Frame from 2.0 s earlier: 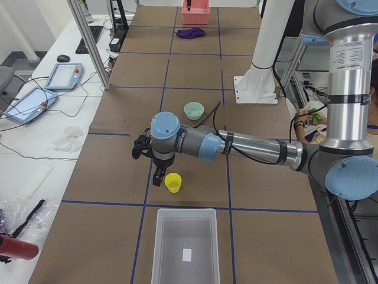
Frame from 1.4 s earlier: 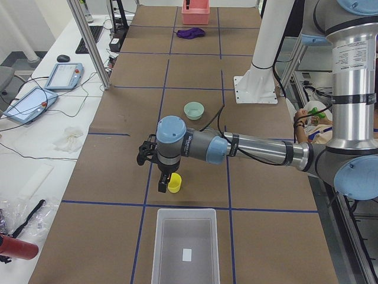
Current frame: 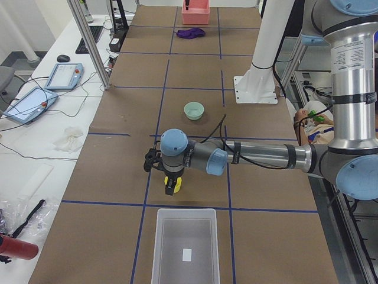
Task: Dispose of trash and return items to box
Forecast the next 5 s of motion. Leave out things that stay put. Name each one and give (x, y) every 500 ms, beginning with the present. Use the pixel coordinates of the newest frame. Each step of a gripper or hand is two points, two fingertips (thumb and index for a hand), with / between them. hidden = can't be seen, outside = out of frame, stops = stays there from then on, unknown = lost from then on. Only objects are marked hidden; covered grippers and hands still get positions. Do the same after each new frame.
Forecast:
yellow cup: (173, 183) (173, 183) (173, 183) (174, 183) (172, 176) (171, 169) hidden hidden hidden hidden (183, 234)
robot's left gripper: (171, 191)/(176, 172) (164, 193)/(169, 175) (167, 196)/(173, 179) (168, 196)/(173, 181) (173, 192)/(175, 185) (168, 175)/(168, 174) (165, 188)/(165, 188) (173, 234)/(173, 233) (185, 243)/(186, 242) (186, 240)/(186, 239) (183, 241)/(184, 239)

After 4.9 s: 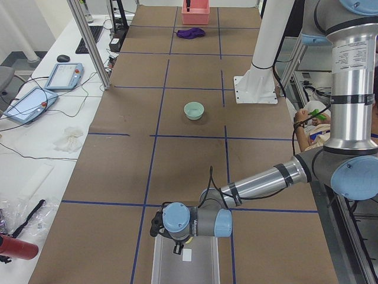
purple cloth: (191, 33) (191, 33) (191, 33) (191, 33) (191, 33) (191, 33) (191, 23) (192, 11) (193, 4) (195, 4) (198, 6)
robot's left gripper: (183, 241)/(184, 239) (174, 237)/(177, 229) (156, 212)/(162, 197) (153, 188)/(159, 173) (154, 187)/(159, 172) (153, 186)/(158, 171) (146, 163)/(151, 149) (151, 128)/(155, 114) (163, 113)/(166, 99) (177, 114)/(179, 101) (188, 118)/(189, 106)
robot's right gripper: (188, 13)/(188, 9) (189, 15)/(189, 11) (191, 23)/(190, 18) (191, 31)/(190, 27) (193, 34)/(192, 29) (194, 33)/(193, 33) (191, 24)/(191, 23) (192, 6)/(192, 5) outside outside outside

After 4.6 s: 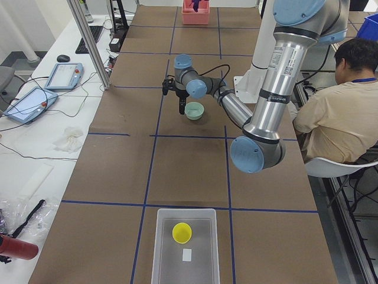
pale green bowl: (194, 111) (194, 111) (194, 111) (194, 111) (182, 106) (174, 140) (168, 196) (172, 236) (189, 257) (192, 264) (192, 269)
robot's left gripper: (182, 115)/(184, 102) (189, 119)/(190, 107) (193, 122)/(194, 111) (194, 120)/(194, 117) (184, 112)/(184, 112) (167, 131)/(168, 130) (152, 197)/(152, 197) (167, 261)/(167, 260) (183, 273)/(183, 272) (185, 279)/(185, 278) outside/(189, 275)
robot's right gripper: outside outside (197, 0)/outside (192, 2)/outside (190, 6)/(189, 2) (189, 9)/(189, 5) stops

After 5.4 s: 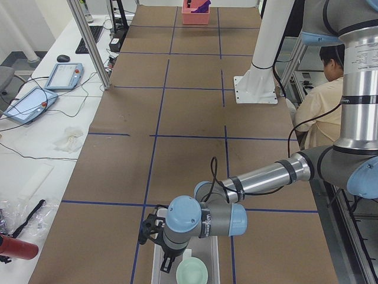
person's hand: outside outside outside outside outside outside outside outside (322, 95)/(316, 92) (326, 92)/(321, 89) (334, 87)/(330, 83)
robot's left gripper: (167, 266)/(173, 252) (154, 199)/(157, 187) (166, 162)/(170, 150) (178, 174)/(183, 156) (179, 180)/(183, 161) (171, 192)/(176, 172) (179, 198)/(183, 178) (185, 194)/(189, 173) (181, 185)/(186, 165) (182, 189)/(186, 169) (181, 192)/(185, 172)

